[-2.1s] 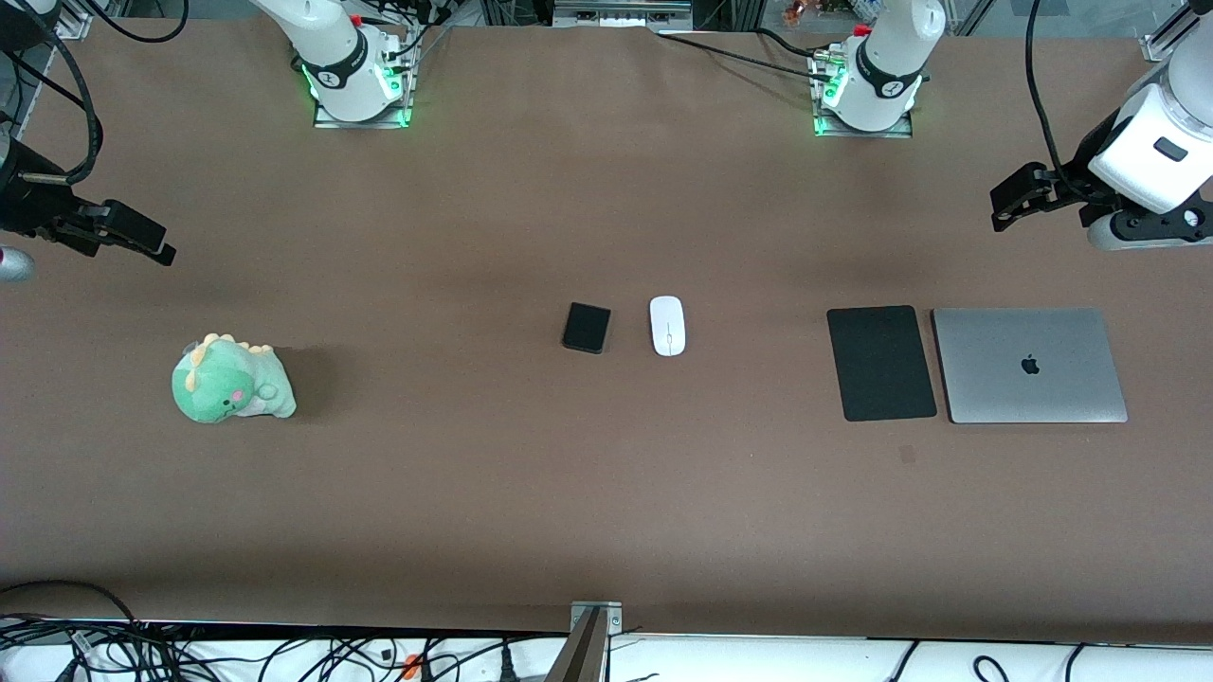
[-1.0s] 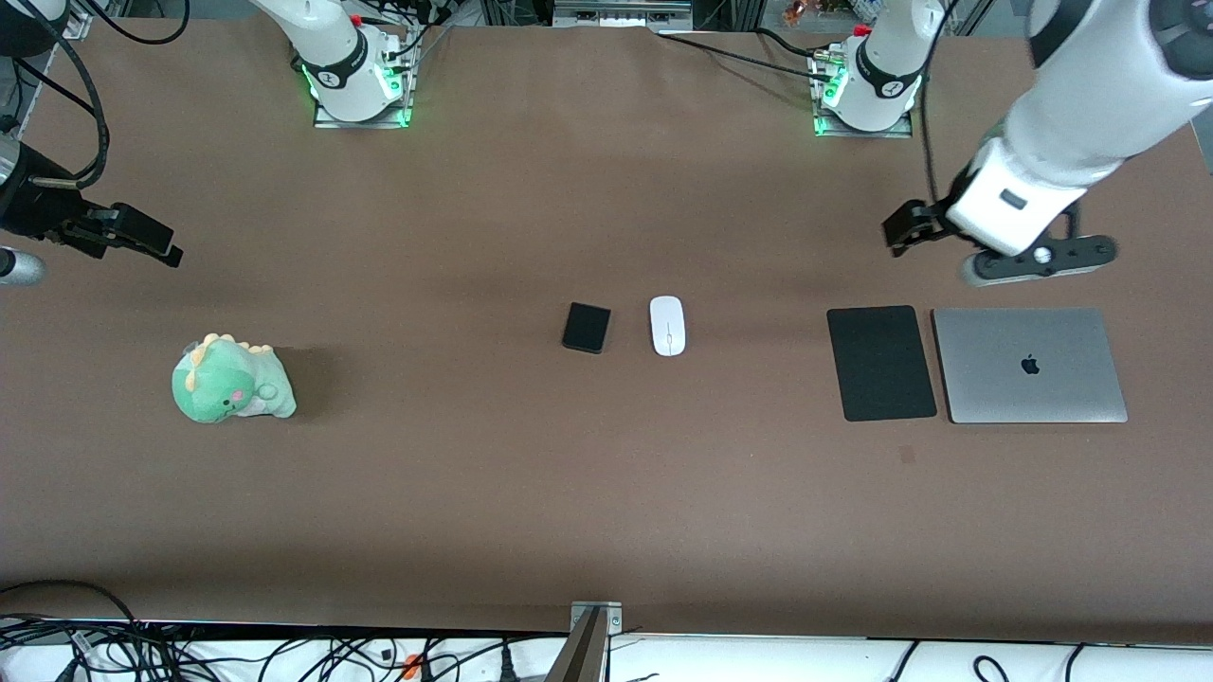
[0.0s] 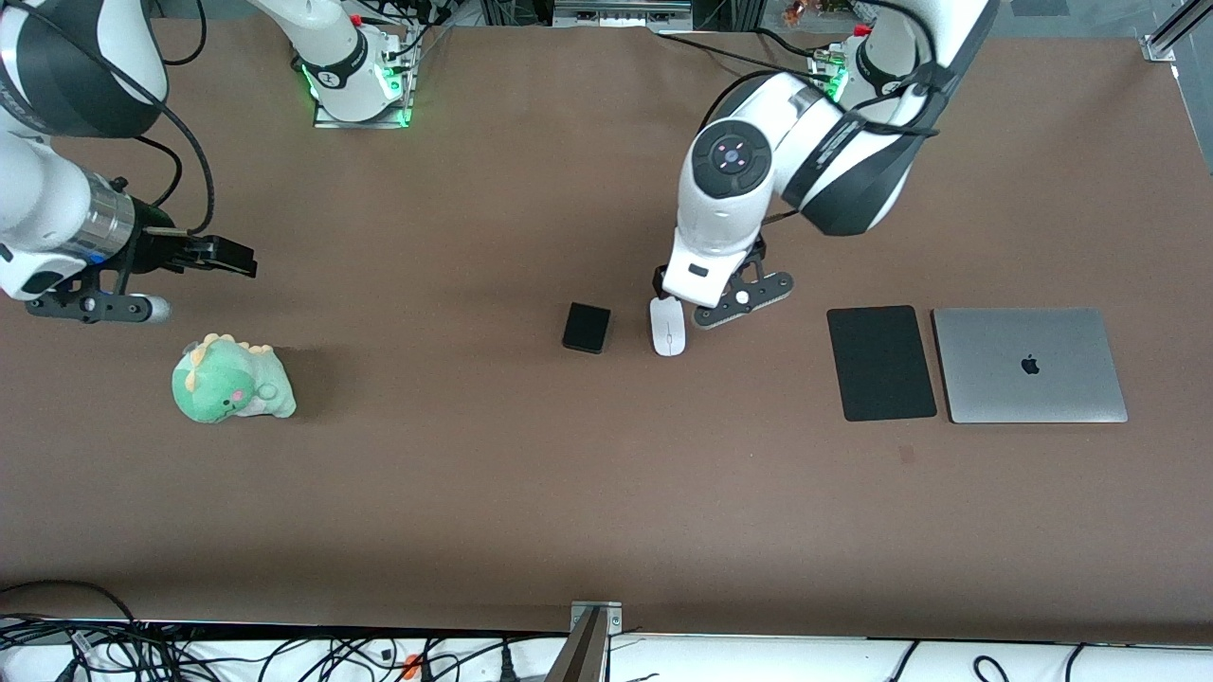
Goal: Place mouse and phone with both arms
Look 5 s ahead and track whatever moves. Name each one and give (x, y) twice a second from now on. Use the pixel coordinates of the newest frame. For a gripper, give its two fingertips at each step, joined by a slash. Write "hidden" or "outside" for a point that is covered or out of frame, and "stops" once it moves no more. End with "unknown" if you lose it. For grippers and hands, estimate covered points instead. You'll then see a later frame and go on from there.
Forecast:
white computer mouse: (667, 326) (667, 326) (667, 326) hidden hidden hidden hidden hidden (857, 356) (881, 352) (881, 354)
robot's left gripper: (678, 293)/(733, 271) (644, 302)/(694, 284) (637, 313)/(684, 298) (636, 325)/(683, 313) (641, 328)/(688, 318) (647, 330)/(682, 323) (677, 351)/(707, 343) (767, 364)/(800, 355) (839, 368)/(873, 361) (867, 360)/(901, 353) (865, 358)/(896, 351)
robot's right gripper: (186, 267)/(251, 271) (195, 267)/(260, 270) (195, 265)/(260, 269) (198, 257)/(263, 261) (200, 253)/(264, 257) (202, 253)/(266, 256) (203, 253)/(267, 256) (243, 260)/(305, 263) (375, 292)/(433, 305) (473, 324)/(525, 336) (533, 319)/(582, 330)

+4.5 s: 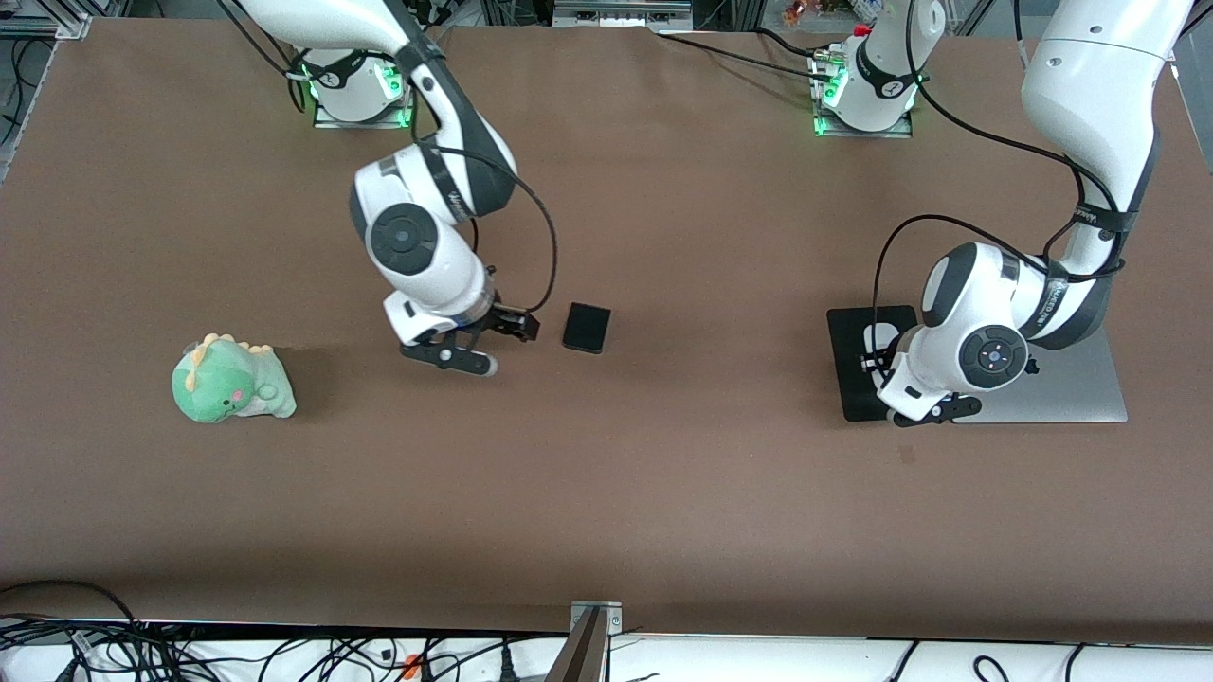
small black folded phone: (586, 328) (586, 328) (586, 328) (586, 328) (586, 328) (584, 330) (563, 342) (475, 374) (394, 391) (356, 392) (347, 392)
robot's left gripper: (867, 360)/(900, 353) (865, 358)/(896, 351) (865, 358)/(897, 353) (865, 369)/(915, 362) (902, 363)/(963, 355) (952, 351)/(1023, 345) (983, 331)/(1059, 323) (1002, 325)/(1080, 314) stops
robot's right gripper: (473, 324)/(525, 336) (533, 319)/(582, 330) (554, 322)/(601, 331) (557, 326)/(604, 335) (562, 331)/(608, 339) (567, 335)/(606, 342) (543, 346)/(584, 352) (442, 383)/(487, 384) (369, 406)/(413, 407) (326, 405)/(367, 405) (323, 401)/(365, 402)

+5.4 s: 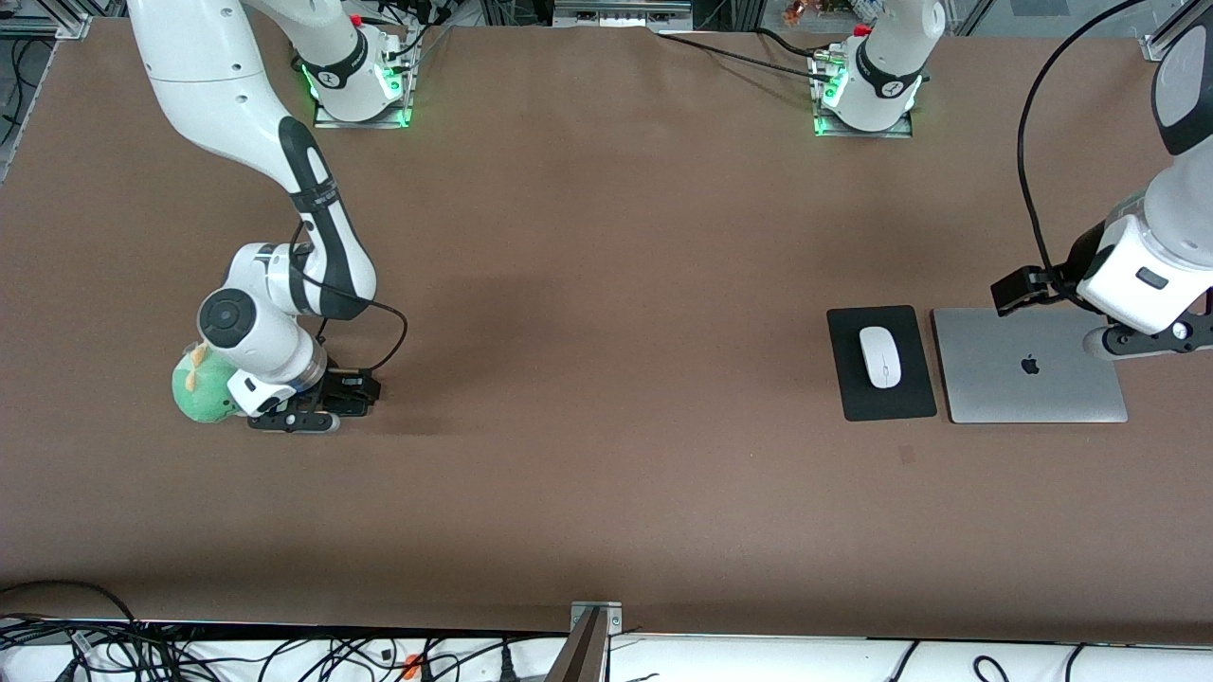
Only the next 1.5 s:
robot's left gripper: (1002, 308)/(1081, 297) (989, 288)/(1066, 279) (996, 263)/(1076, 254) (986, 239)/(1068, 230)
robot's right gripper: (320, 398)/(369, 400) (303, 390)/(351, 395) (227, 353)/(280, 357) (140, 278)/(205, 279)

